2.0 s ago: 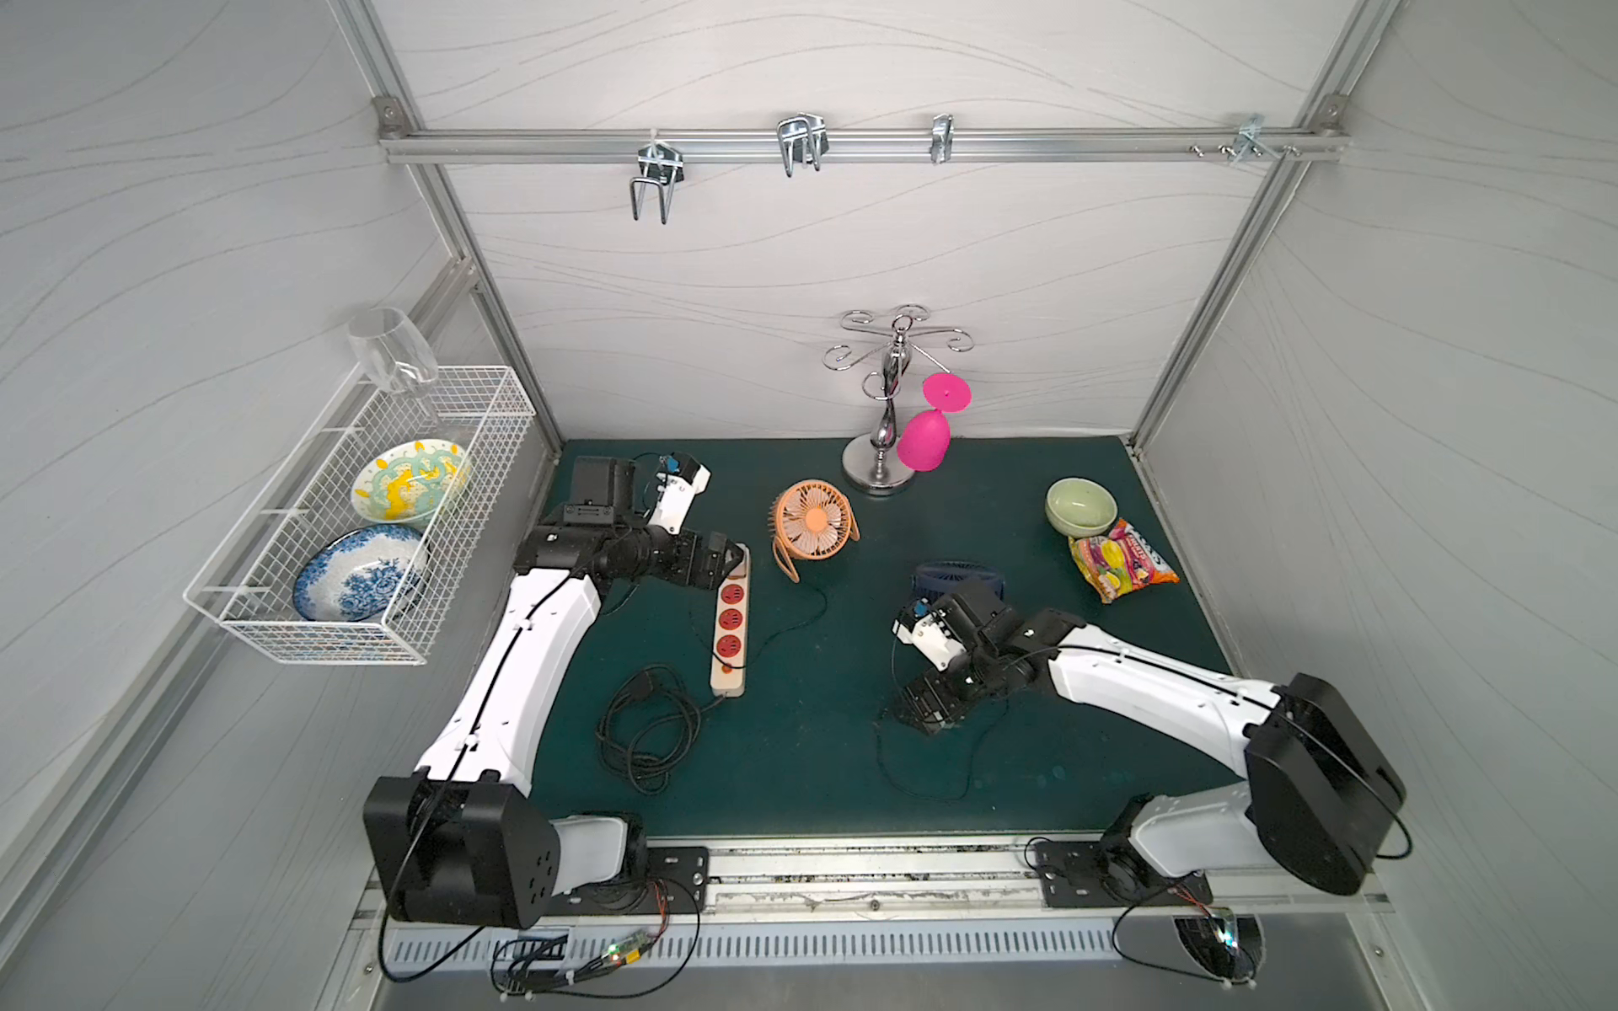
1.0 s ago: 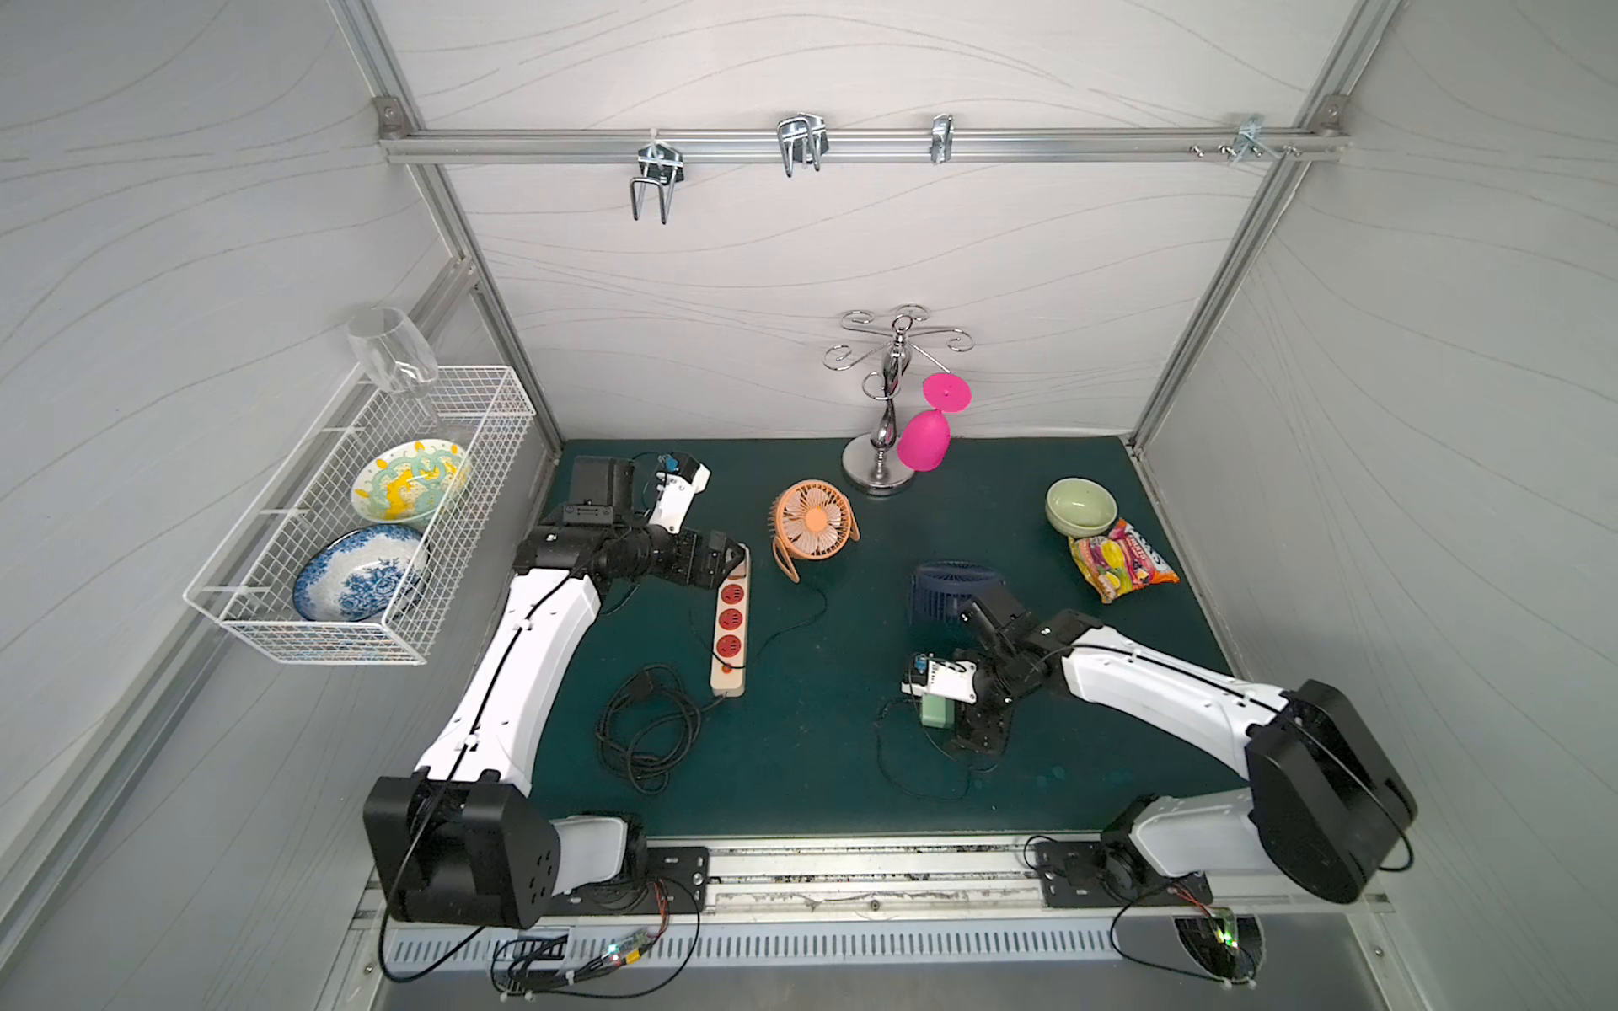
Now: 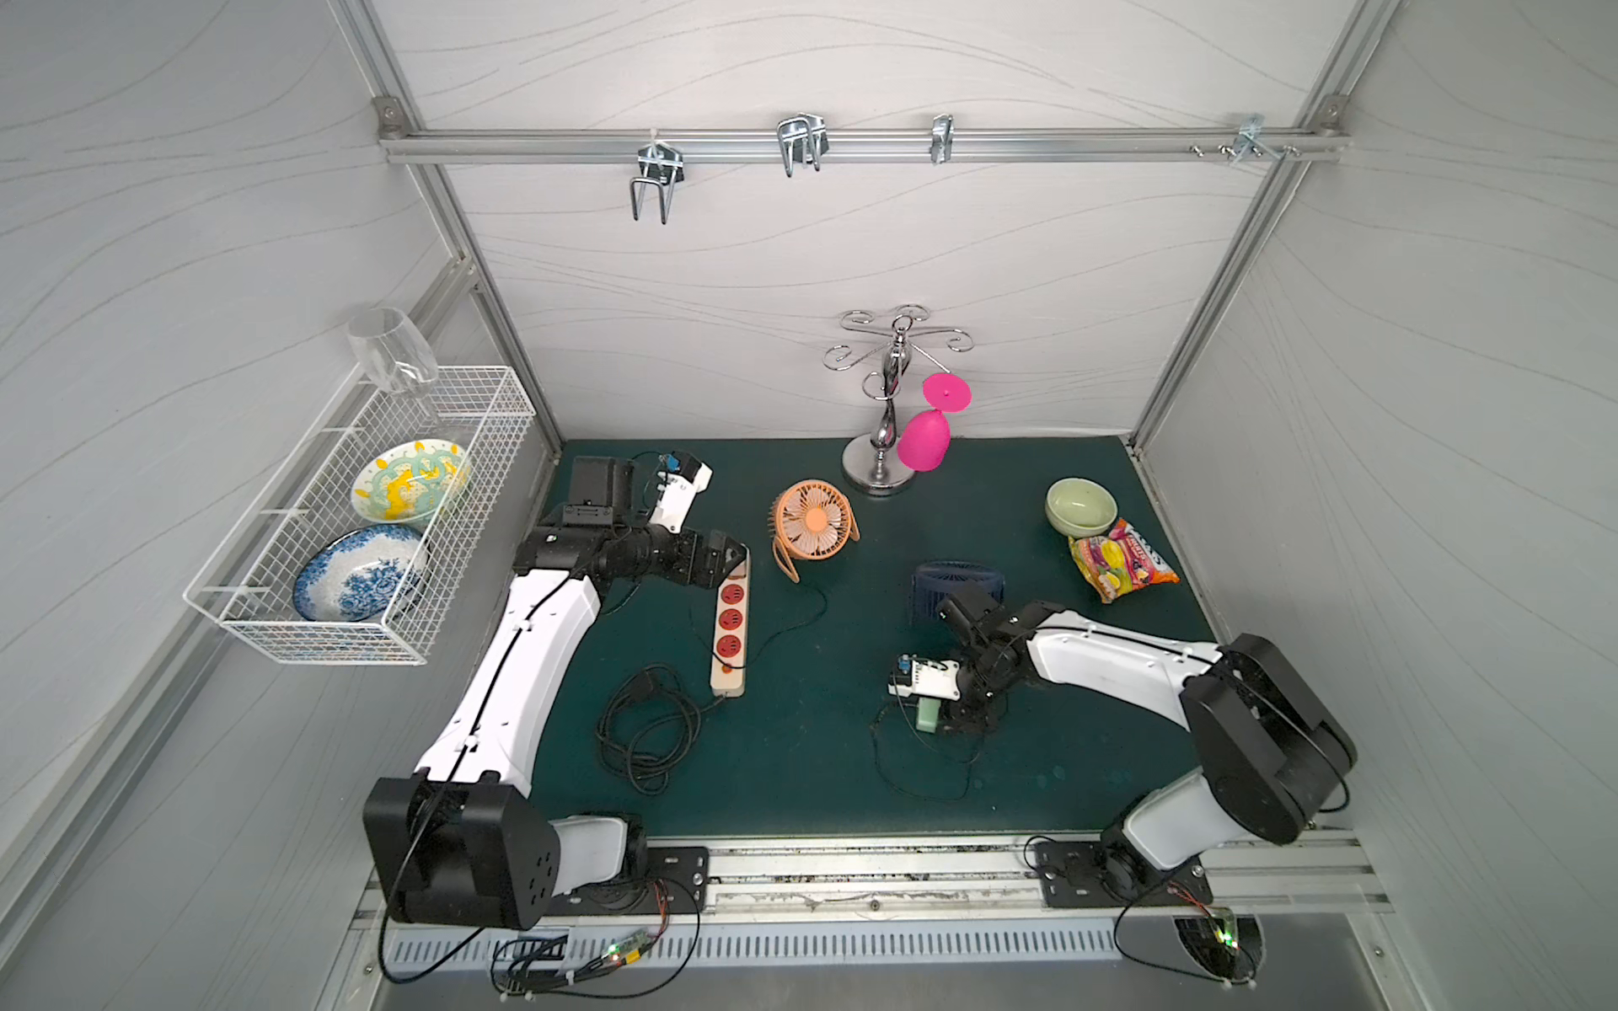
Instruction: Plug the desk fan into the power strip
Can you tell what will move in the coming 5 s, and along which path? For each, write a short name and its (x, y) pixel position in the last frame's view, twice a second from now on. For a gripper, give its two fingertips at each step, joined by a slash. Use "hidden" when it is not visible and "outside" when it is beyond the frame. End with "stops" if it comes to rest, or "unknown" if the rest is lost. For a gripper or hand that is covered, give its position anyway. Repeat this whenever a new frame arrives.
light green plug adapter: (928, 713) (913, 675) (879, 646) (858, 630) (846, 617) (844, 609) (842, 611) (809, 607) (777, 603) (747, 600) (733, 602)
left gripper: (743, 569)/(746, 548) (751, 591)/(764, 571) (795, 632)/(806, 609) (822, 641)/(834, 619) (838, 643)/(853, 620) (844, 634)/(857, 614) (842, 632)/(853, 616) (803, 628)/(817, 612) (767, 618)/(782, 606) (737, 612)/(754, 602) (723, 612)/(738, 604)
right gripper: (930, 718)/(948, 730) (915, 682)/(933, 695) (884, 653)/(895, 668) (864, 638)/(873, 654) (854, 625)/(861, 643) (850, 619)/(857, 637) (852, 617)/(859, 643) (926, 586)/(935, 616) (963, 563)/(972, 592) (986, 555)/(992, 583) (1006, 563)/(1016, 593)

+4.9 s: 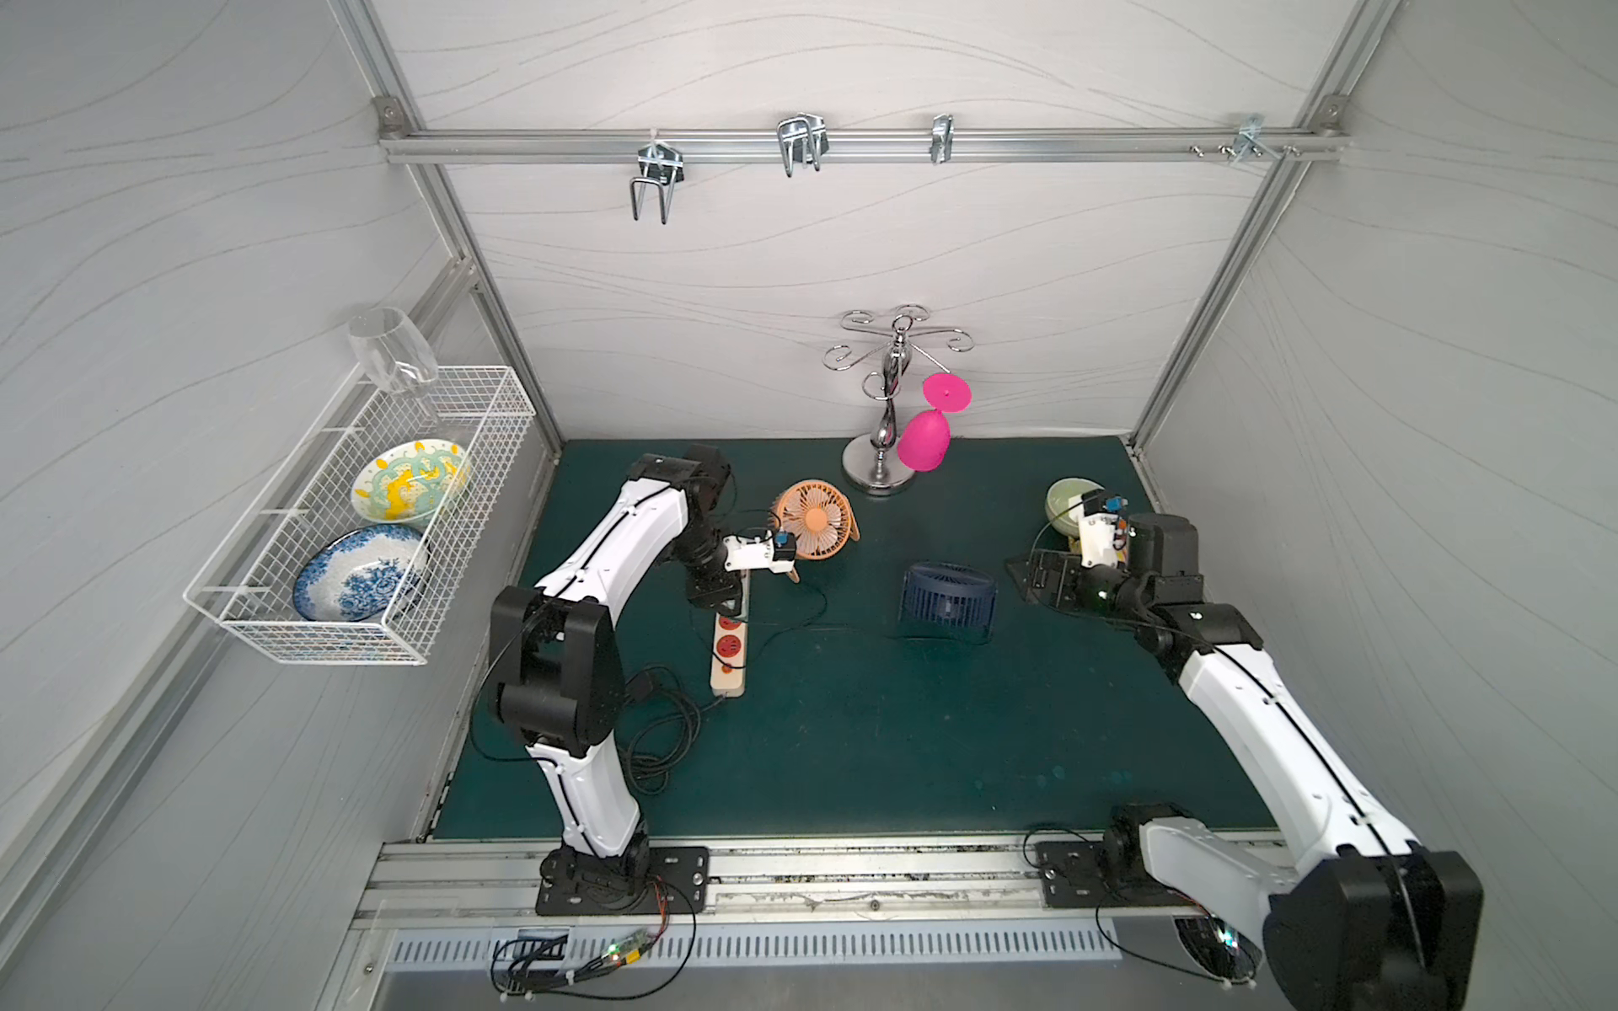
left gripper: (723, 612)/(738, 604) (723, 612)/(738, 604) (720, 614)/(736, 607) (720, 615)/(736, 608) (720, 617)/(736, 609) (721, 619)/(736, 612) (722, 619)/(737, 612) (723, 619)/(738, 612) (721, 618)/(744, 608) (730, 603)/(749, 587) (677, 546)/(681, 522)
right gripper: (1006, 561)/(1016, 591) (1004, 571)/(1014, 602) (1001, 576)/(1014, 607) (1001, 578)/(1014, 607) (1001, 579)/(1014, 607) (1001, 581)/(1014, 609) (1001, 581)/(1014, 609) (1003, 579)/(1016, 607) (1009, 571)/(1022, 601) (1016, 563)/(1028, 593) (1041, 555)/(1044, 580)

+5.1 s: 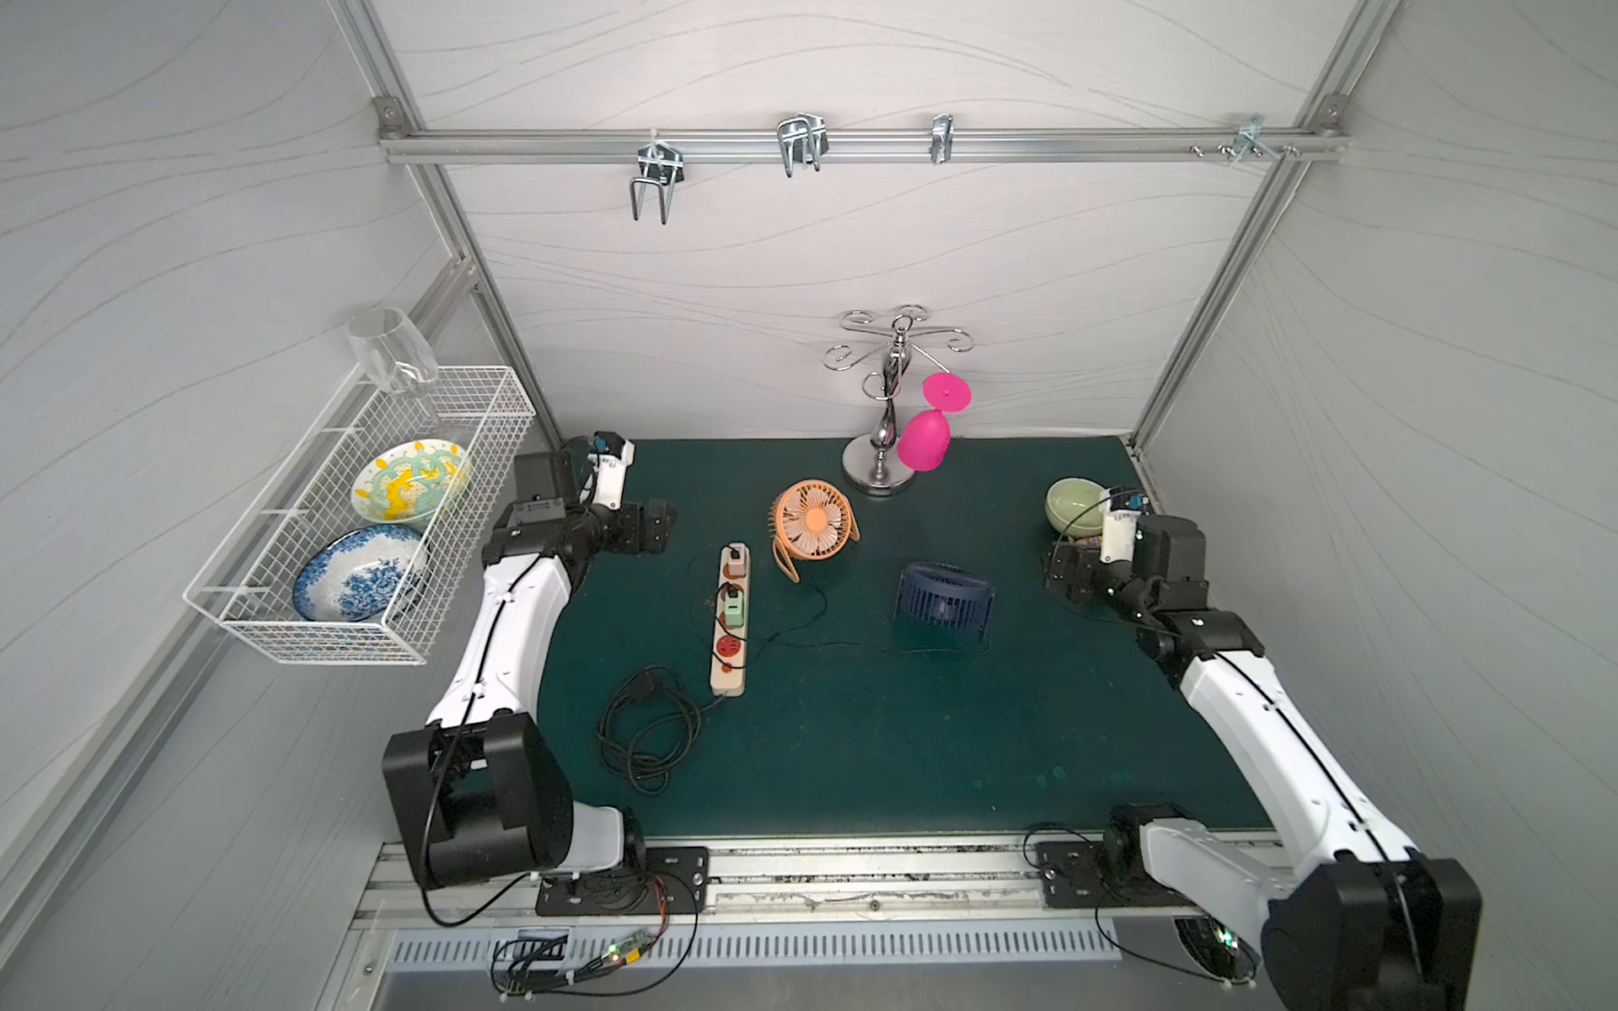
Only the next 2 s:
left gripper: (670, 538)/(672, 513) (682, 575)/(683, 551) (694, 612)/(695, 589) stops

